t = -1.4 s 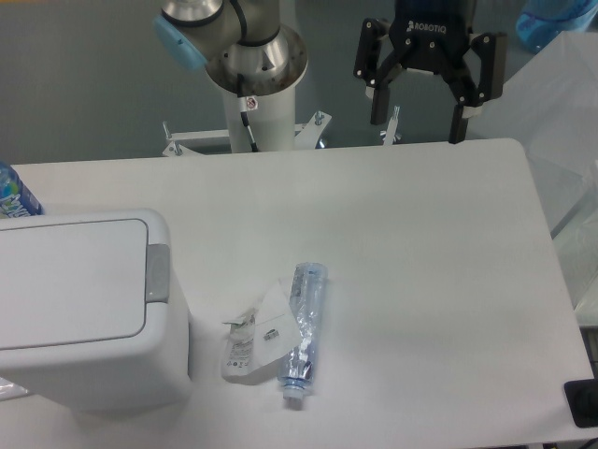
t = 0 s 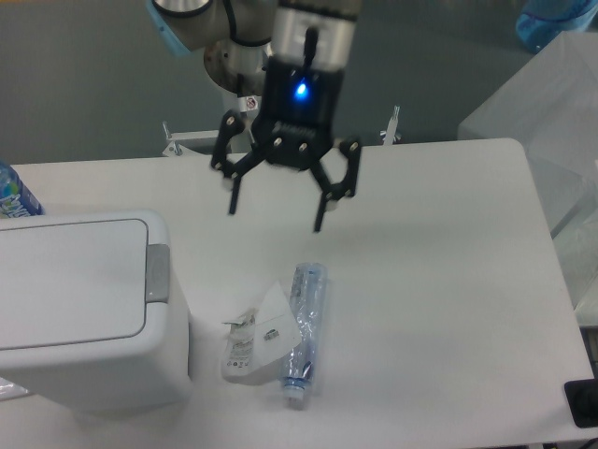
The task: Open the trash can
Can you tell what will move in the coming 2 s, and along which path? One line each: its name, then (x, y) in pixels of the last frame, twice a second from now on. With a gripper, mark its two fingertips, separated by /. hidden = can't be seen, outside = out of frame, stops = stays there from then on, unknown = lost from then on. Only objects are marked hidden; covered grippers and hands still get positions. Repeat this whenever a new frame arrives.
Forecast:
gripper: (314, 226)/(236, 210) (249, 277)/(173, 266) (241, 286)/(168, 276) (241, 288)/(169, 278) (241, 292)/(170, 282)

